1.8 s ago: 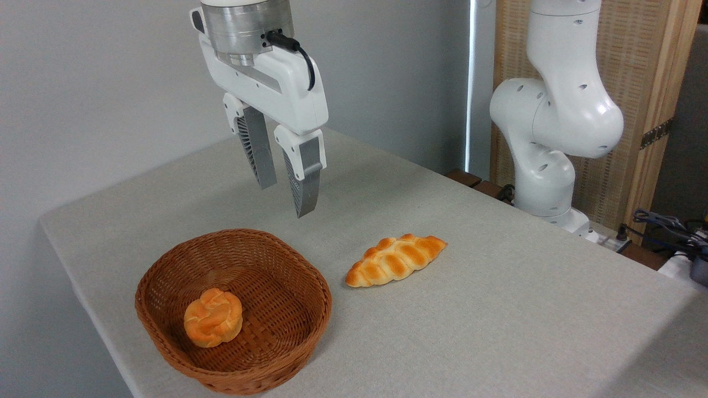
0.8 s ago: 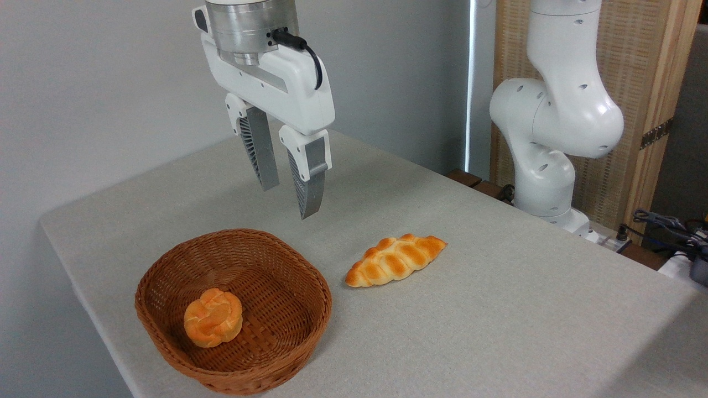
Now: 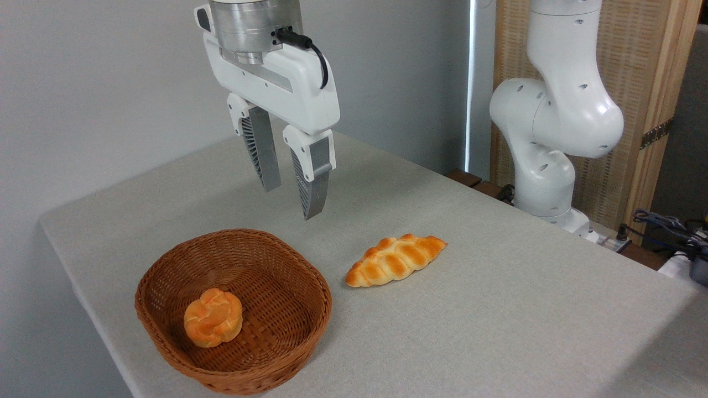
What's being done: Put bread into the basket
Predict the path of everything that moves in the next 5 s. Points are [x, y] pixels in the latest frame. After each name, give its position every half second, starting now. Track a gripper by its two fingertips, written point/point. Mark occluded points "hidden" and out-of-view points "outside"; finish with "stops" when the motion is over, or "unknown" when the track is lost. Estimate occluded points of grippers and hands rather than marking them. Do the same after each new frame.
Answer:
robot gripper: [273, 189]/[313, 216] [273, 189]/[313, 216] [273, 188]/[312, 216] [271, 187]/[311, 215] [272, 187]/[310, 214] [279, 187]/[318, 215] [314, 198]/[348, 224] [357, 216]/[386, 240] [369, 238]/[401, 265] [375, 242]/[405, 268] [386, 251]/[415, 275]

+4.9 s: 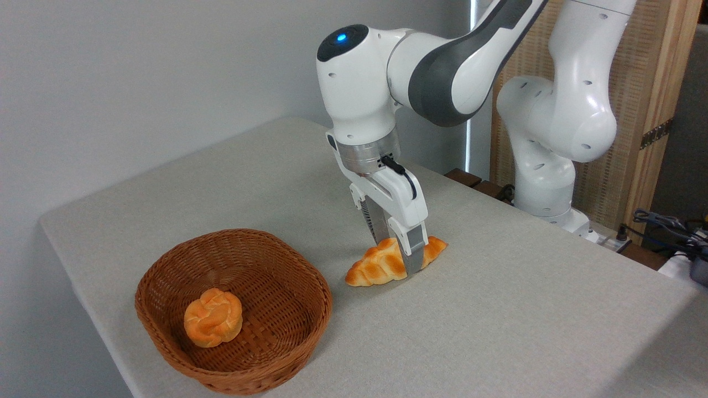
long braided bread: [395, 260] [395, 260] [395, 260] [394, 253] [367, 236] [306, 218] [228, 272] [227, 276] [226, 280] [229, 291] [230, 292]
robot gripper: [386, 251]/[415, 274] [386, 253]/[416, 276] [387, 254]/[415, 275] [388, 248]/[410, 267] [362, 229]/[384, 247] [303, 210]/[325, 228] [225, 262]/[250, 281] [221, 264]/[251, 285] [218, 266]/[252, 288] [212, 261]/[249, 286] [210, 225]/[248, 252]

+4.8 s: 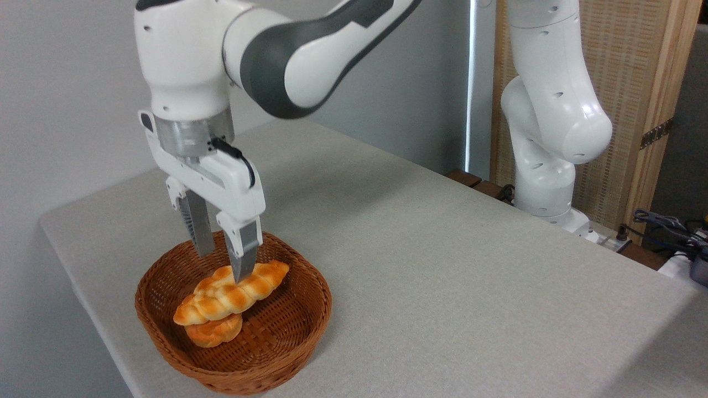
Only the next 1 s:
robot gripper: [207, 252]/[243, 280] [214, 184]/[254, 211] [232, 189]/[271, 214]

